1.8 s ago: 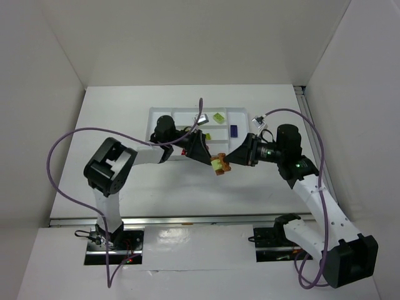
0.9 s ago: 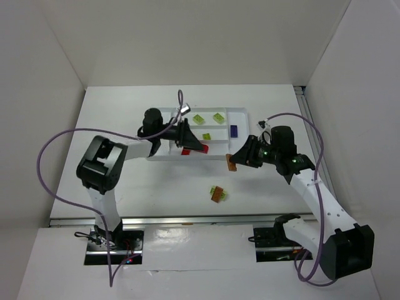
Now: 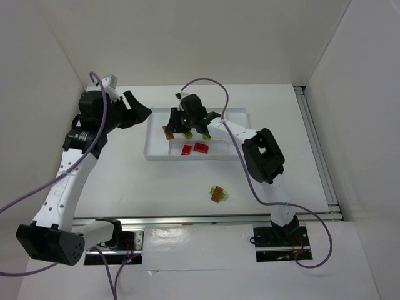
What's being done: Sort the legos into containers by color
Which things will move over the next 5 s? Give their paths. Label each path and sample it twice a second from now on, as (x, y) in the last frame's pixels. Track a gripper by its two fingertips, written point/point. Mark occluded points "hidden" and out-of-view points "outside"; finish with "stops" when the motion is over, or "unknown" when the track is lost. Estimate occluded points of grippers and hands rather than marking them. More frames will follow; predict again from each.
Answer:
orange flat lego brick: (168, 132) (156, 134) hidden (156, 134) stops
robot's left gripper: (137, 115)/(151, 110) (134, 120)/(149, 116) (182, 157)/(197, 161) (209, 188)/(225, 194) (211, 187)/(222, 191) (211, 189)/(220, 193) (206, 187)/(220, 196) (207, 193)/(216, 205) (204, 185)/(212, 196) (207, 188)/(214, 199) (207, 189)/(214, 200)
robot's right gripper: (167, 130)/(172, 130) (156, 127)/(168, 125) (222, 133)/(239, 136) (249, 154)/(266, 162) (250, 155)/(266, 162) (250, 155)/(266, 162) (249, 156)/(265, 162) stops

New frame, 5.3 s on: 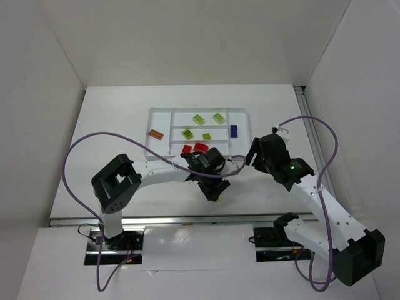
orange flat lego brick: hidden (213, 194) (208, 174) (205, 164) (207, 164) (207, 164) (206, 164) (200, 160) (182, 145) (176, 146) (176, 146)
lime green lego brick: (216, 197) (218, 194) (213, 174) (211, 165) (213, 165) (213, 166) (212, 167) (214, 155) (218, 119) (214, 120) (202, 113)
lime green lego brick: hidden hidden (211, 169) (209, 161) (211, 160) (210, 161) (210, 161) (203, 157) (183, 142) (177, 141) (177, 141)
robot's left gripper: (210, 190)/(216, 200) (213, 189)/(216, 195) (206, 172)/(210, 177) (203, 160)/(206, 165) (205, 161)/(208, 167) (205, 162)/(208, 167) (205, 162)/(208, 167) (200, 158)/(204, 163) (180, 144)/(184, 147) (173, 144)/(178, 147) (173, 144)/(177, 147)
robot's right gripper: (247, 158)/(263, 164) (247, 158)/(263, 164) (234, 163)/(249, 166) (223, 155)/(229, 160) (217, 157)/(220, 164) (213, 160)/(216, 168) (211, 165)/(212, 168) (218, 165)/(219, 170) (218, 120)/(222, 123) (211, 117)/(217, 119) (207, 114)/(217, 118)

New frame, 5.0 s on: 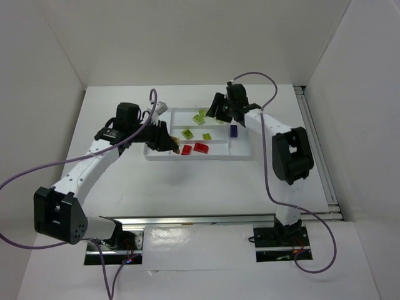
orange flat lego brick: (176, 146) (182, 151) (185, 152) (186, 152) (186, 153) (187, 153) (187, 153) (177, 143) (163, 138) (155, 138) (152, 137)
lime green lego brick: (177, 141) (184, 146) (188, 148) (189, 148) (189, 148) (190, 149) (192, 149) (204, 109) (199, 113) hidden (188, 117)
robot's left gripper: (173, 144)/(177, 147) (181, 148)/(184, 153) (186, 149)/(189, 155) (185, 150)/(188, 155) (185, 150)/(188, 155) (186, 151)/(189, 156) (185, 150)/(188, 155) (176, 142)/(180, 146) (158, 131)/(165, 131) (150, 137)/(157, 137) (148, 136)/(155, 135)
robot's right gripper: (207, 114)/(217, 118) (200, 134)/(204, 143) (194, 140)/(194, 147) (192, 143)/(192, 150) (192, 147)/(193, 155) (189, 145)/(189, 152) (189, 145)/(189, 150) (203, 113)/(206, 116) (199, 113)/(205, 115) (186, 106)/(192, 107) (182, 111)/(195, 112)

